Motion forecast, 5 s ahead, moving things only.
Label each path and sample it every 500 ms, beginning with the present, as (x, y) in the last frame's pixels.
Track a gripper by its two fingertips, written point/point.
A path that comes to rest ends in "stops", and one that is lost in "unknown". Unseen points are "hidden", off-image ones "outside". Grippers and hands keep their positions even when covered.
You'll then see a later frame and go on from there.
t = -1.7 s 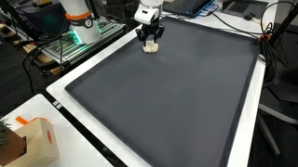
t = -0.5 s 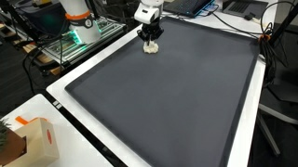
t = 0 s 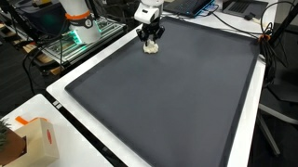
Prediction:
gripper: (146, 46)/(153, 45) (143, 45)/(158, 42) (143, 44)/(158, 40) (144, 37)/(156, 33) (157, 28)/(164, 24) (166, 27)/(165, 23) (166, 31)/(162, 27) (166, 33)/(160, 29) (166, 35)/(159, 31) stops

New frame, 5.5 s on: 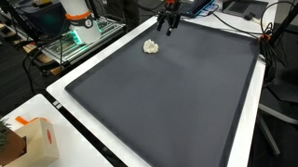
gripper: (168, 35)/(159, 31) (167, 37)/(160, 32) (162, 41)/(162, 34) (152, 45)/(160, 36) (143, 47)/(157, 39) (135, 45)/(152, 40) (136, 43)/(153, 41) (137, 44)/(153, 46) (138, 45)/(151, 48) (136, 45)/(149, 47) (136, 45)/(149, 47)

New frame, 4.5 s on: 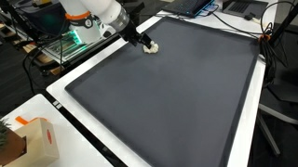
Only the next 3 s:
gripper: (136, 45)/(149, 47) (136, 45)/(149, 47) (136, 46)/(149, 46) (136, 47)/(151, 45) (137, 44)/(153, 40) (137, 35)/(155, 29) (137, 23)/(154, 17)

